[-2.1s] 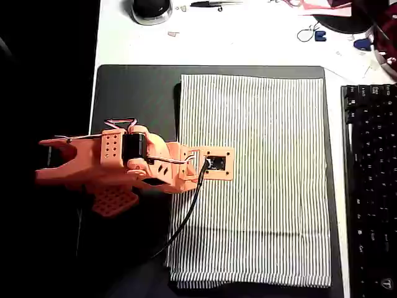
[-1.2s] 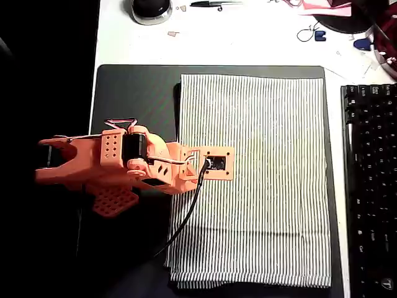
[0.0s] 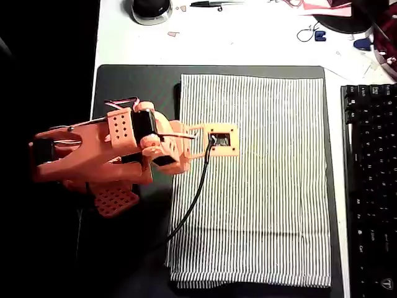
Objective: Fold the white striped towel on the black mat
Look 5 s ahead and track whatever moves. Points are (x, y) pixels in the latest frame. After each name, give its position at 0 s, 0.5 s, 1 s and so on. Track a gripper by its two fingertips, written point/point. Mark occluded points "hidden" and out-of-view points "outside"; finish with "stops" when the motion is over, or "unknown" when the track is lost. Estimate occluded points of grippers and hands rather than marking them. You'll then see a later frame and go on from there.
white striped towel: (250, 182) (250, 182) (250, 182) (250, 182) (250, 182) (250, 182) (250, 183) (250, 187) (250, 192) (251, 228) (250, 233)
orange robot gripper: (175, 156)/(174, 151) (177, 139)/(177, 134) (199, 119)/(200, 106) (221, 99)/(223, 78) (238, 87)/(243, 62) (249, 89)/(257, 63) (251, 86)/(254, 77) (252, 94)/(253, 89) (251, 106)/(252, 100) (254, 186)/(256, 180) (249, 235)/(251, 229)

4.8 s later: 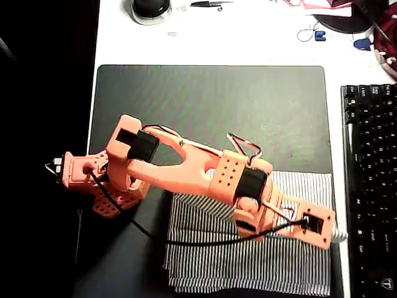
white striped towel: (251, 232) (250, 234) (250, 234) (250, 234) (250, 234) (250, 234) (249, 235) (232, 235) (227, 245) (257, 247) (268, 246)
orange robot gripper: (252, 223)/(254, 217) (246, 252)/(247, 246) (233, 262)/(238, 246) (211, 228)/(216, 211) (173, 225)/(188, 213) (158, 222)/(182, 216) (161, 222)/(185, 217) (161, 222)/(167, 220) (179, 230)/(185, 228) (260, 231)/(266, 228) (298, 231)/(331, 223)

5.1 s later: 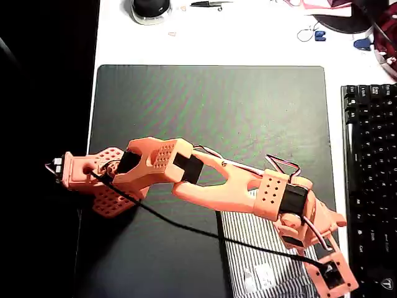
white striped towel: (270, 245) (270, 245) (270, 245) (270, 245) (270, 245) (273, 245) (280, 244) stops
orange robot gripper: (305, 232)/(344, 222) (271, 223)/(292, 202) (283, 201)/(286, 196) (273, 201)/(275, 195) (262, 198)/(264, 193) (264, 195)/(266, 189) (276, 189)/(277, 183) (244, 179)/(245, 174) (204, 173)/(205, 168) (195, 172)/(195, 167) (191, 173)/(191, 168)

